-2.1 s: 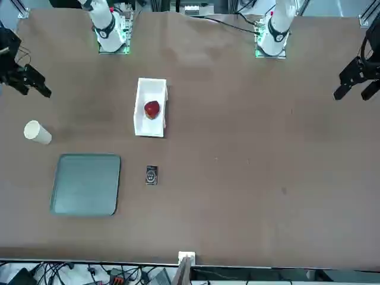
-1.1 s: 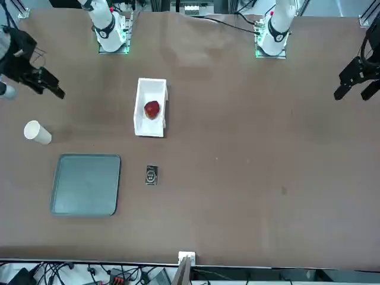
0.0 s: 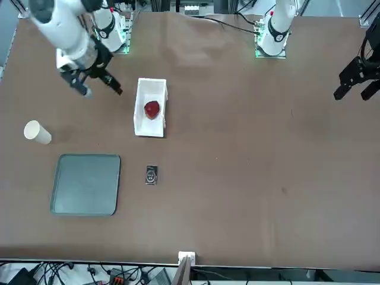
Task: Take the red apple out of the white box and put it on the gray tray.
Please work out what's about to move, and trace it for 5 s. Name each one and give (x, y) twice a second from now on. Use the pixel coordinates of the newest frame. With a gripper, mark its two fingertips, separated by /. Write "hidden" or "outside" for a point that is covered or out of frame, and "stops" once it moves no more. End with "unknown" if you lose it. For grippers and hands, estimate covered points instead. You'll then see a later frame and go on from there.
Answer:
left gripper: (121, 94)/(105, 82) (129, 86)/(116, 76) (136, 87)/(121, 77) (138, 87)/(123, 79) (139, 87)/(125, 79) (140, 88)/(126, 79) (140, 88)/(126, 80) (140, 91)/(128, 81) (142, 95)/(131, 85) (144, 102)/(136, 91) (152, 108)/(145, 97)

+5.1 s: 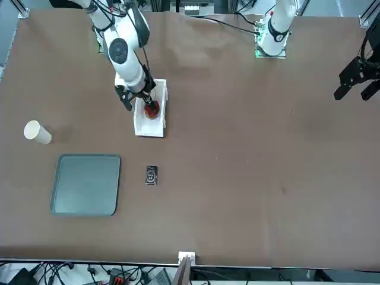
red apple: (152, 109) (152, 109) (152, 109) (152, 109) (151, 109) (151, 110) (145, 110) (135, 112) (108, 121) (81, 137) (77, 155)
left gripper: (154, 109)/(147, 99) (157, 113)/(152, 101) (156, 115)/(153, 103) (156, 117)/(153, 104) (156, 117)/(153, 104) (156, 117)/(153, 104) (149, 118)/(147, 105) (138, 121)/(137, 106) (110, 131)/(111, 114) (85, 144)/(84, 130) (84, 156)/(80, 147)

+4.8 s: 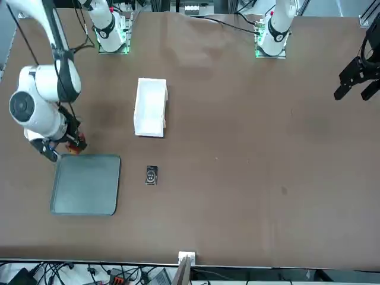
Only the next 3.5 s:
red apple: (75, 144) (79, 166) (84, 173) (85, 169) stops
left gripper: (83, 148)/(78, 137) (86, 164)/(82, 157) (91, 170)/(87, 163) (85, 172)/(82, 163) (69, 155)/(56, 150) (52, 139)/(30, 137) (56, 107)/(31, 106) (61, 94)/(37, 94)

